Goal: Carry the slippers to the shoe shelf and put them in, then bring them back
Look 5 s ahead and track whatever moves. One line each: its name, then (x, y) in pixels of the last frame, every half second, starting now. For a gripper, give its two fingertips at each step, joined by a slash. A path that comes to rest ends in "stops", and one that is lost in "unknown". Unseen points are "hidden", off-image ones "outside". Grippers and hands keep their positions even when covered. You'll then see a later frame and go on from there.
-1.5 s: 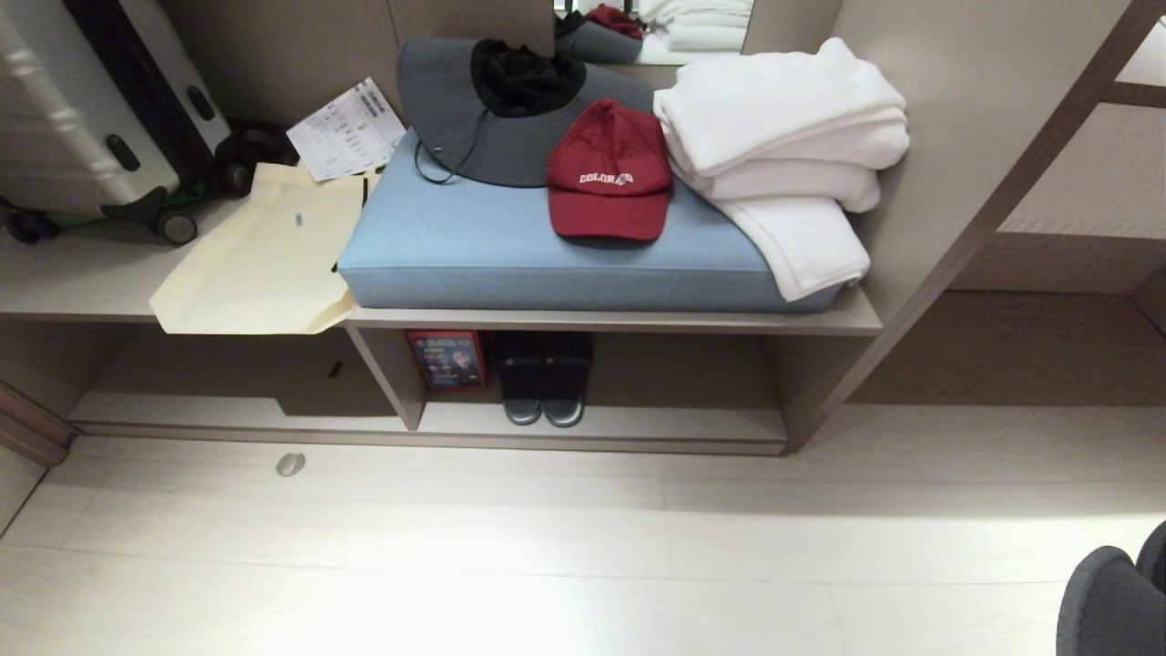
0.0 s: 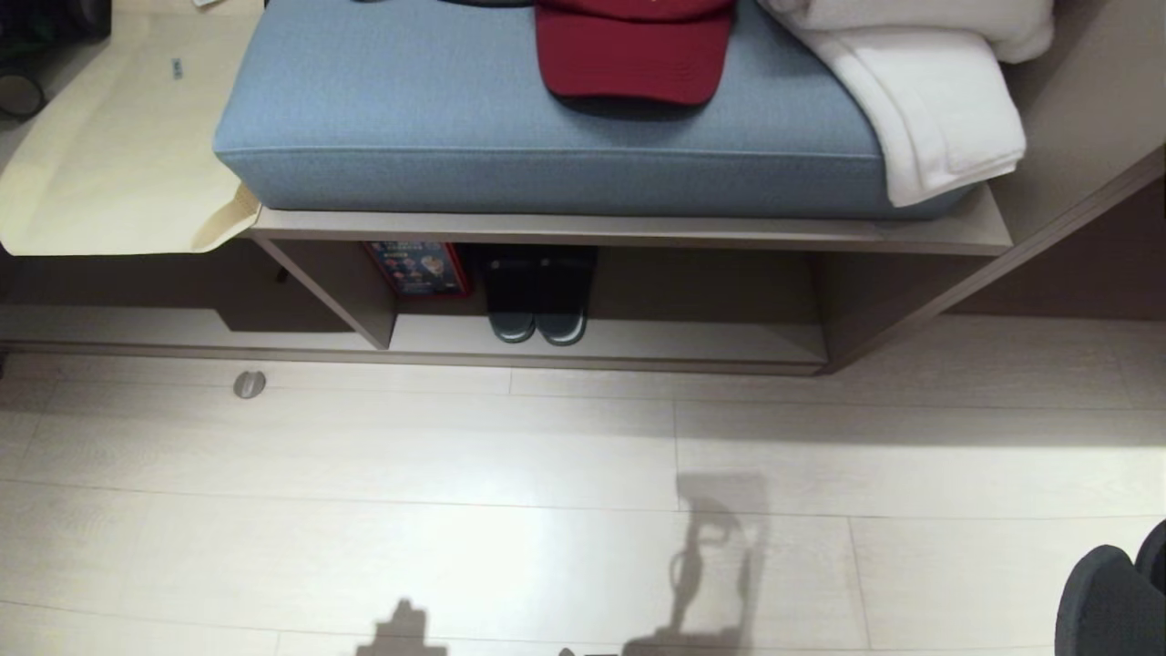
dark gray slipper: (1111, 620) (1111, 620) (1111, 620) (1111, 620) (1108, 620) (1106, 620) (1132, 613) (1135, 489) (1061, 352) (971, 224) (934, 131)
dark gray slipper: (1157, 565) (1157, 565) (1157, 565) (1157, 565) (1155, 564) (1153, 563) (1160, 544) (1158, 359) (1116, 249) (1064, 173) (1024, 91)
robot's right gripper: outside outside outside outside outside outside outside outside (1055, 250)/(1059, 249) (978, 145)/(982, 143) (959, 28)/(963, 27)

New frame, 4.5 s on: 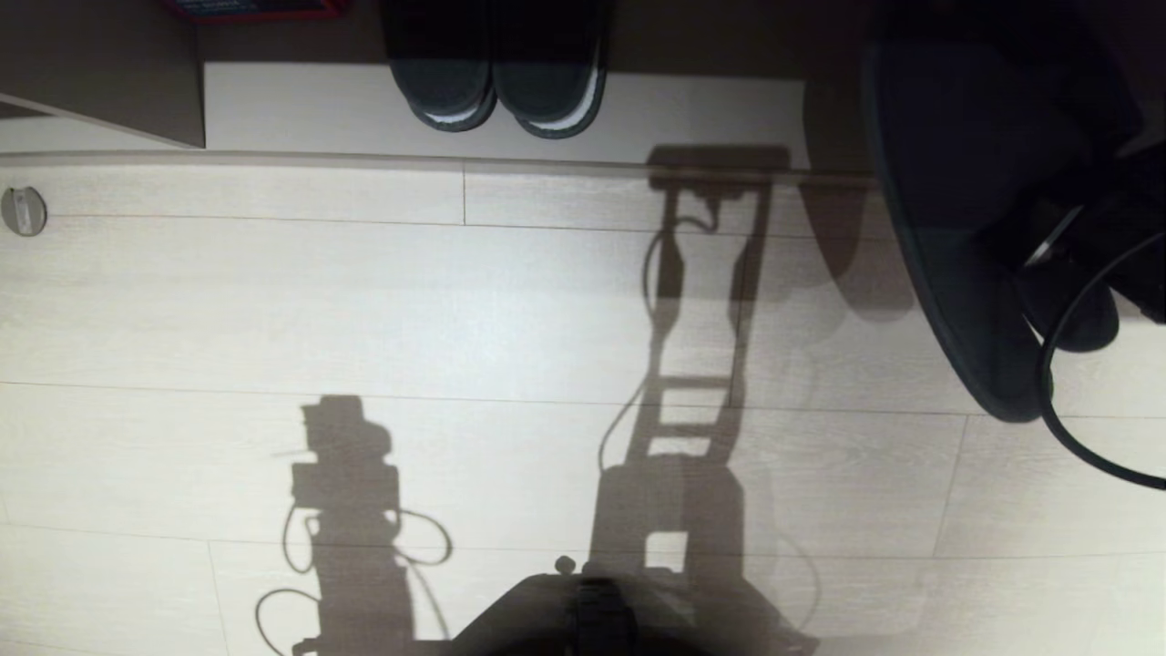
dark gray slipper: (966, 215) (932, 125) (900, 87) (871, 91) (844, 96) (833, 104) (827, 116) (827, 122) (822, 123) (820, 122) (834, 105)
dark gray slipper: (1060, 168) (1021, 86) (984, 58) (976, 53) (970, 49) (975, 49) stops
robot's right gripper: (978, 133)/(982, 132) (958, 23)/(962, 22) outside (889, 20)/(936, 13) (872, 29)/(956, 17) (872, 37)/(976, 22) (876, 59)/(988, 42) (868, 85)/(979, 66) (860, 74)/(967, 56) (855, 86)/(962, 67) (874, 28)/(988, 15)

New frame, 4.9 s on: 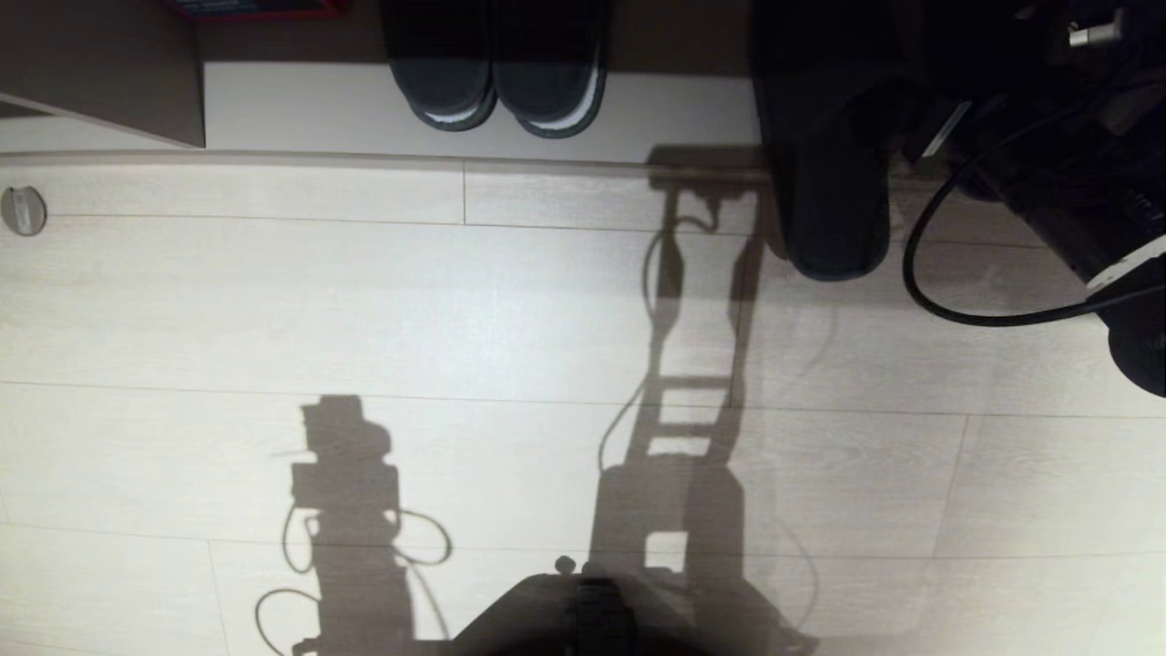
dark gray slipper: (833, 113) (838, 83) (842, 78) (843, 78) (843, 78) (847, 76) (845, 79) (839, 87) stops
robot's right gripper: (866, 53)/(977, 37) outside (872, 45)/(988, 36) (882, 40)/(1003, 29) (890, 14)/(1017, 2) outside (856, 45)/(966, 46) (834, 83)/(934, 89) (811, 68)/(908, 76) (827, 53)/(932, 55) (849, 28)/(959, 32)

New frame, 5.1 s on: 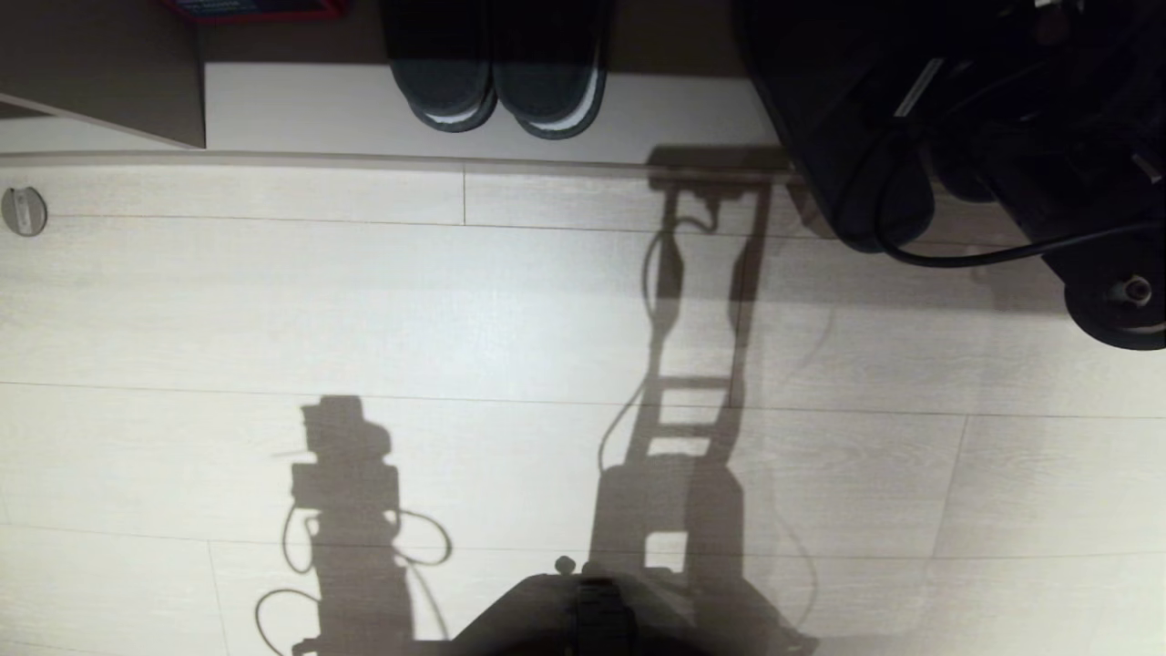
dark gray slipper: (834, 95) (825, 101) (818, 103) (813, 104) (813, 104) (813, 104) (823, 99) (842, 90) (857, 80) stops
robot's right gripper: (854, 23)/(965, 28) (856, 50)/(967, 53) (858, 64)/(970, 64) (819, 102)/(921, 90) (843, 92)/(892, 86) (813, 88)/(816, 88) (818, 43)/(821, 43) (847, 17)/(850, 17) (853, 8)/(856, 8) (869, 10)/(873, 10) (898, 77)/(901, 76)

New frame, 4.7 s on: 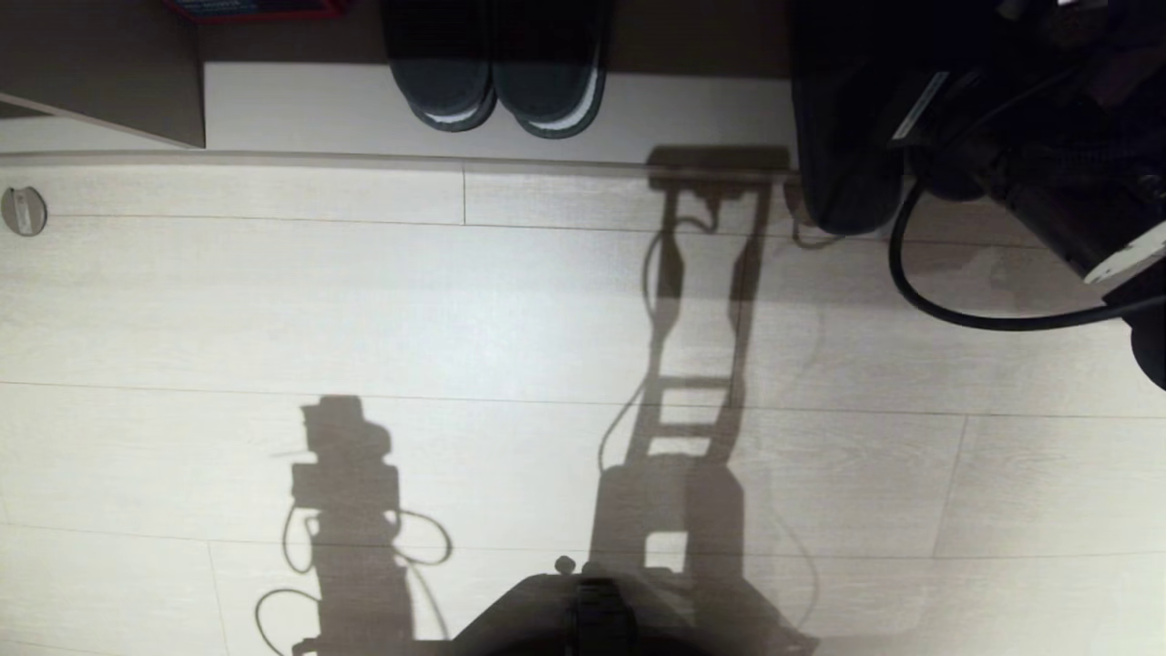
robot's right gripper: (882, 23)/(885, 23) (939, 115)/(942, 114) outside outside outside outside outside outside (1128, 273)/(1132, 272) (992, 63)/(1066, 46) (899, 50)/(998, 17)

